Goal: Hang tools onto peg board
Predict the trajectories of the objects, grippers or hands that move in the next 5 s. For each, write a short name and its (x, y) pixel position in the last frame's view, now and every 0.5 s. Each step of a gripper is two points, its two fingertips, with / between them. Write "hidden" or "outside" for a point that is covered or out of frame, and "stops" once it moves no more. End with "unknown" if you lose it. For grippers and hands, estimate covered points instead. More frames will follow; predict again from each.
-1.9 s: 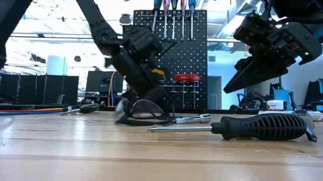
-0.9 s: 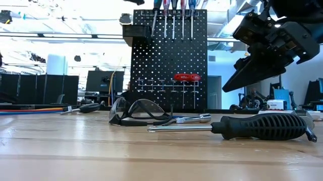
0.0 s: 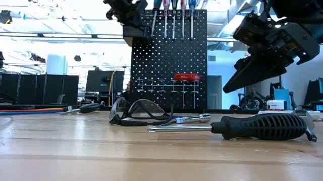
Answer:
silver metal tool: (193, 119) (193, 119) (193, 119) (191, 119) (195, 84) (198, 57) (198, 55) (198, 55) (199, 56) (195, 50) (186, 40)
robot's left gripper: (138, 28)/(141, 28) (134, 1)/outside (124, 12)/(129, 10) (130, 59)/(133, 61) (169, 62)/(171, 74) (188, 54)/(192, 68) (189, 54)/(191, 60) (190, 53)/(191, 56) (191, 50)/(194, 58) (191, 50)/(192, 51) (152, 9)/(153, 10)
robot's right gripper: (229, 88)/(224, 91) (229, 88)/(224, 91) (207, 105)/(201, 103) (199, 130)/(193, 128) (201, 94)/(198, 96) (197, 54)/(193, 57) (197, 54)/(193, 57) (197, 54)/(193, 57) (197, 55)/(193, 59) (207, 61)/(199, 66) (233, 59)/(225, 64)

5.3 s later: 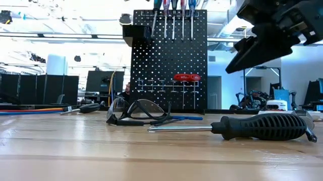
large black-handled screwdriver: (232, 127) (232, 127) (232, 127) (236, 128) (246, 131) (256, 134) (262, 136) stops
robot's left gripper: outside (133, 14)/(134, 15) (133, 23)/(137, 24) outside outside (161, 11)/(166, 13) (160, 16)/(166, 18) (160, 18)/(165, 20) stops
robot's right gripper: (235, 69)/(227, 72) (228, 72)/(222, 74) (231, 72)/(224, 74) (245, 71)/(230, 74) (246, 112)/(220, 111) (237, 133)/(214, 128) (248, 110)/(230, 109) (275, 126)/(263, 125) (273, 118)/(264, 116) (293, 112)/(285, 111) (304, 113)/(300, 116)

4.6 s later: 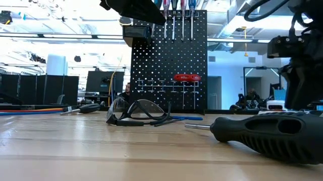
robot's left gripper: (159, 19)/(164, 22) (159, 19)/(164, 22) (159, 19)/(164, 22) (158, 21)/(163, 24) (158, 22)/(163, 25) (174, 32)/(176, 36) outside outside outside outside outside
robot's right gripper: (295, 109)/(288, 108) (301, 119)/(298, 121) (298, 129)/(298, 129) (293, 128)/(292, 128) (221, 92)/(221, 95) (194, 18)/(190, 27) outside outside outside outside outside

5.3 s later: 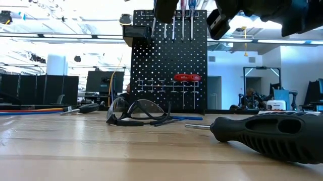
robot's left gripper: outside outside outside outside (136, 1)/(138, 1) (138, 23)/(141, 23) (132, 6)/(138, 6) (114, 27)/(115, 27) (121, 61)/(119, 70) (121, 92)/(122, 96) (133, 102)/(131, 107)
robot's right gripper: outside outside/(190, 6) outside/(195, 15) outside/(224, 20) (236, 1)/(223, 22) (236, 2)/(223, 23) (239, 12)/(225, 30) (229, 72)/(218, 77) (209, 87)/(198, 91) (169, 120)/(167, 119) (155, 120)/(155, 119)

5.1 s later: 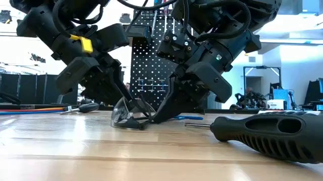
safety glasses: (135, 114) (134, 113) (134, 113) (135, 109) (137, 104) (145, 60) (155, 3) hidden hidden hidden hidden
robot's left gripper: (132, 103)/(129, 108) (110, 80)/(109, 84) (100, 74)/(97, 78) (101, 74)/(98, 77) (100, 71)/(96, 75) (84, 33)/(84, 38) (101, 38)/(104, 42) outside outside outside outside
robot's right gripper: (157, 121)/(156, 120) (162, 96)/(161, 96) (167, 115)/(163, 111) (158, 123)/(150, 119) (157, 126)/(155, 125) (158, 93)/(158, 95) outside outside outside outside outside/(165, 15)

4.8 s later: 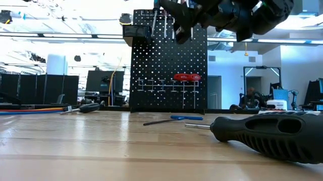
safety glasses: hidden (138, 1) (138, 20) (138, 36) (140, 43) (153, 53) (178, 52) (184, 29) (183, 27) (184, 28) (165, 19)
robot's left gripper: outside outside (135, 29)/(134, 28) (137, 57)/(137, 56) (136, 63)/(136, 62) (127, 69)/(124, 64) (127, 60)/(125, 61) (163, 53)/(165, 50) (168, 45)/(170, 42) (166, 48)/(167, 47) (161, 43)/(161, 43)
robot's right gripper: outside/(160, 3) (188, 9)/(181, 20) outside outside (157, 8)/(132, 10) (168, 17)/(151, 23) (182, 17)/(176, 25) (191, 5)/(185, 16) outside/(183, 11) outside/(183, 12) outside

